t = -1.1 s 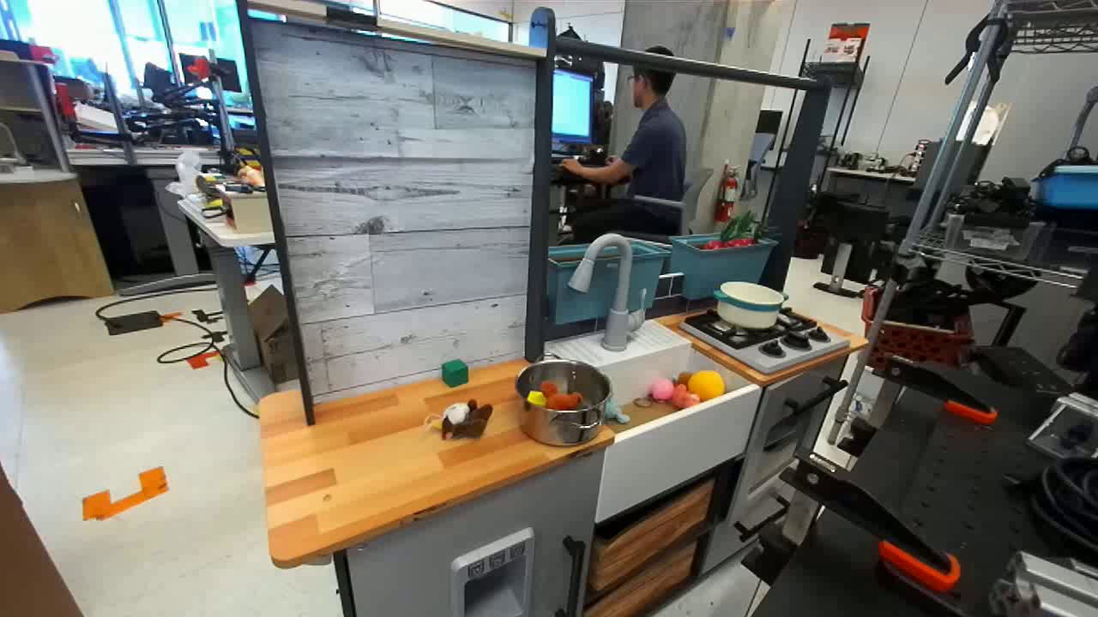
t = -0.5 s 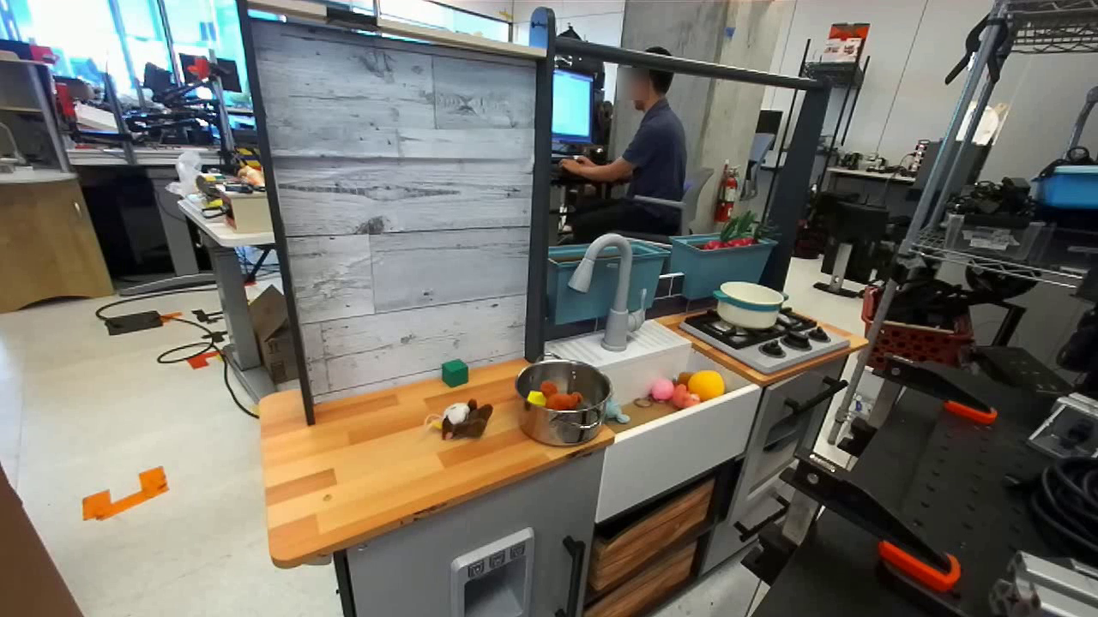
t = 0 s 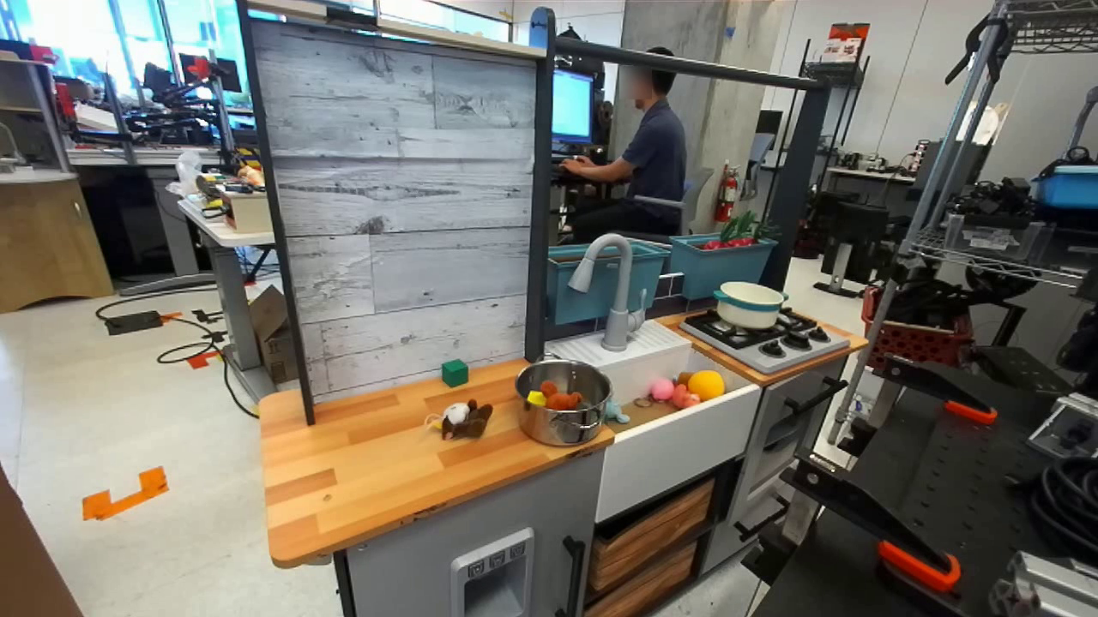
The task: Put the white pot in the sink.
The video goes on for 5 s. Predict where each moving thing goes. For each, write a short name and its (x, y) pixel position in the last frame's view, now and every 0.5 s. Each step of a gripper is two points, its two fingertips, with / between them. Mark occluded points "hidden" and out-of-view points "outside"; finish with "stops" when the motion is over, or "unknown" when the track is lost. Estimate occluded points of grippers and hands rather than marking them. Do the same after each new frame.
gripper: outside (997, 34)/(966, 16) (896, 146)/(853, 147) (827, 228)/(786, 237) (805, 243)/(765, 256) (802, 260)/(759, 273) (810, 275)/(774, 288) (816, 277)/(786, 291) (768, 297)/(729, 305) (757, 304)/(718, 309) (755, 330)/(738, 331)

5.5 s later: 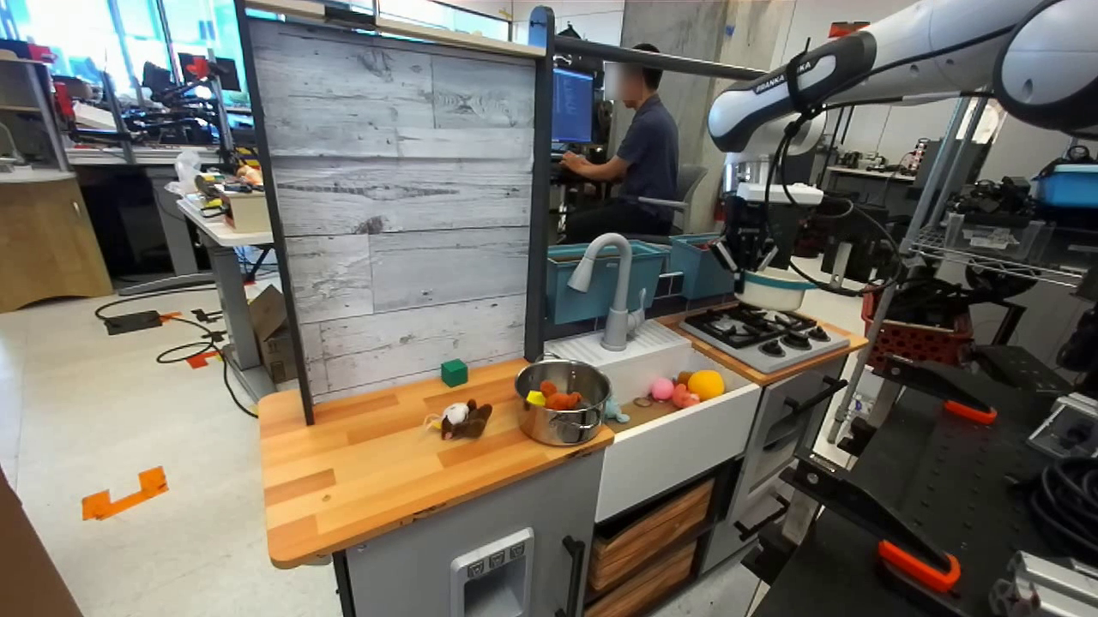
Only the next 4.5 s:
white pot with teal rim: (772, 288) (732, 269) (696, 235) (662, 202) (661, 195) (662, 190) (668, 190) (679, 202) (696, 256) (681, 335)
gripper: (746, 295)/(743, 295) (704, 271)/(701, 271) (657, 238)/(654, 238) (648, 208)/(646, 207) (654, 209)/(653, 210) (668, 197)/(668, 197) (673, 194)/(673, 194) (685, 207)/(685, 208) (704, 265)/(704, 266) (698, 311)/(698, 317)

